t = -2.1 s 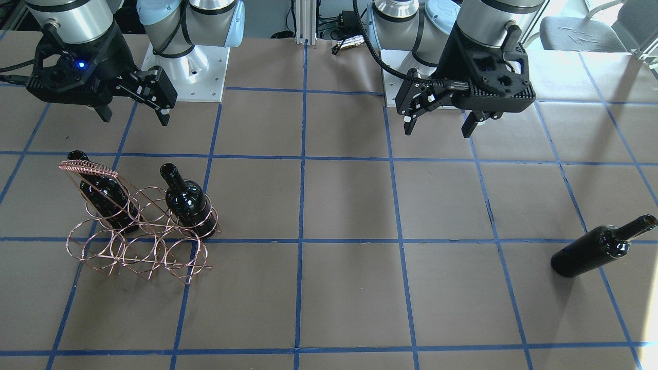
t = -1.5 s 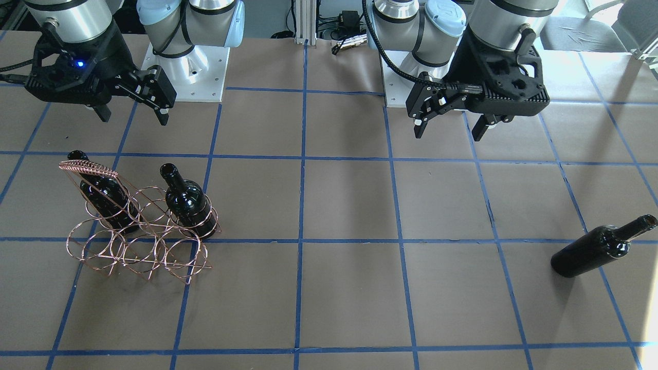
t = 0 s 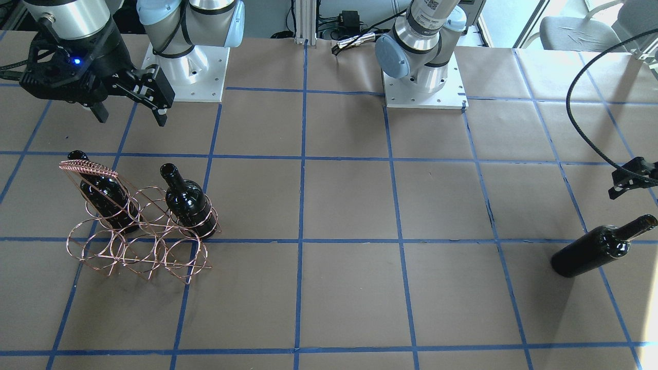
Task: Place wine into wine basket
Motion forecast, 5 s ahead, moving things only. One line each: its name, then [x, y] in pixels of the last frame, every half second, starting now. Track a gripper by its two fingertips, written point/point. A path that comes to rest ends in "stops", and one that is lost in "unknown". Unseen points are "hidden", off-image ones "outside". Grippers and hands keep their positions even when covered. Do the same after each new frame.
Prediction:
dark wine bottle: [594, 250] [594, 250] [594, 250] [593, 250] [590, 246] [576, 223] [526, 197] [466, 171] [405, 144] [385, 143] [378, 149]
robot's left gripper: [656, 202]/[611, 194] outside/[617, 216] [649, 226]/[627, 223] [644, 231]/[623, 227] [645, 233]/[628, 229] [636, 211]/[620, 208] [570, 151]/[556, 149] [494, 120]/[480, 119] [426, 108]/[413, 109] [400, 116]/[387, 118] [393, 121]/[380, 124]
robot's right gripper: [163, 122]/[110, 119] [163, 121]/[108, 117] [162, 119]/[107, 115] [162, 119]/[107, 115] [162, 119]/[107, 115] [160, 117]/[105, 114] [160, 113]/[104, 111] stops

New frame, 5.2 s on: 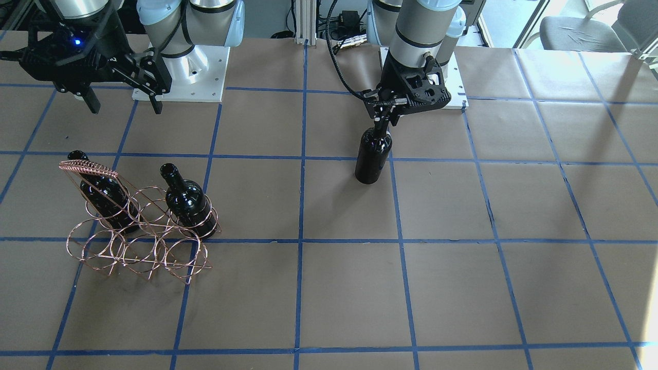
robot's left gripper: [391, 122]/[378, 125] [390, 122]/[377, 124] [388, 121]/[371, 123] [419, 120]/[378, 123] [472, 112]/[426, 114] [507, 110]/[457, 111] [559, 111]/[511, 114] [565, 110]/[517, 114] [566, 109]/[518, 112] stops
robot's right gripper: [159, 111]/[102, 110] [161, 110]/[103, 109] [161, 109]/[104, 108] [165, 105]/[108, 105] [223, 96]/[169, 93] [288, 92]/[239, 88] [328, 97]/[282, 92] [367, 109]/[325, 104] [389, 113]/[348, 108] [393, 122]/[353, 118] [387, 123]/[354, 119]

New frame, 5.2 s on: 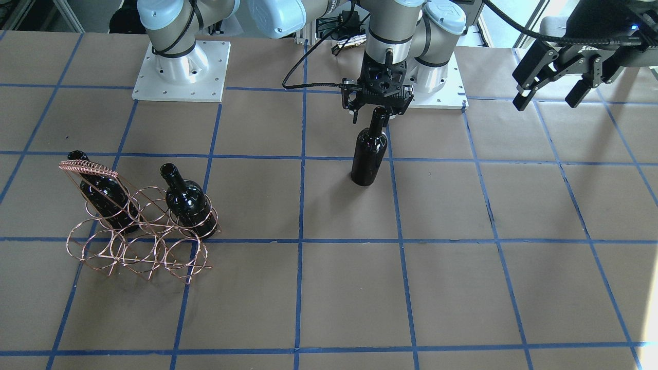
dark wine bottle: [369, 153] [365, 153] [335, 135] [303, 116] [250, 112] [190, 114] [142, 122] [139, 148] [136, 175] [138, 187] [141, 195]
robot's left gripper: [567, 104]/[519, 107] [563, 102]/[515, 105] [563, 102]/[515, 105] [561, 103]/[513, 105] [535, 109]/[488, 112] [476, 110]/[426, 112] [479, 116]/[426, 114] [490, 123]/[434, 122] [476, 133]/[422, 132] stops
robot's right gripper: [383, 124]/[357, 120] [379, 124]/[363, 123] [378, 122]/[364, 121] [333, 93]/[317, 93] [237, 58]/[220, 58] [177, 56]/[159, 58] [131, 88]/[111, 91] [121, 124]/[101, 127] [123, 142]/[104, 146] [126, 148]/[107, 152] [134, 169]/[117, 173]

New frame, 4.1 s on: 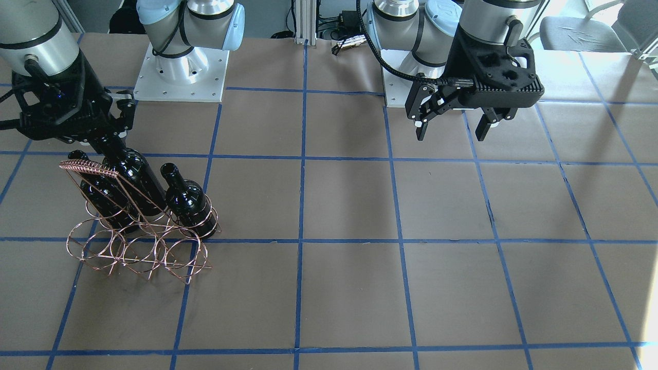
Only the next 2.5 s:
dark wine bottle: [136, 181] [139, 189] [142, 197] stops
robot's left gripper: [476, 136]/[422, 135] [481, 136]/[426, 136] [478, 131]/[424, 131] [471, 126]/[419, 124] stops
robot's right gripper: [124, 144]/[104, 148] [128, 153]/[109, 157] [135, 171]/[118, 175] [138, 173]/[114, 178] [153, 134]/[95, 140] [189, 100]/[131, 105]

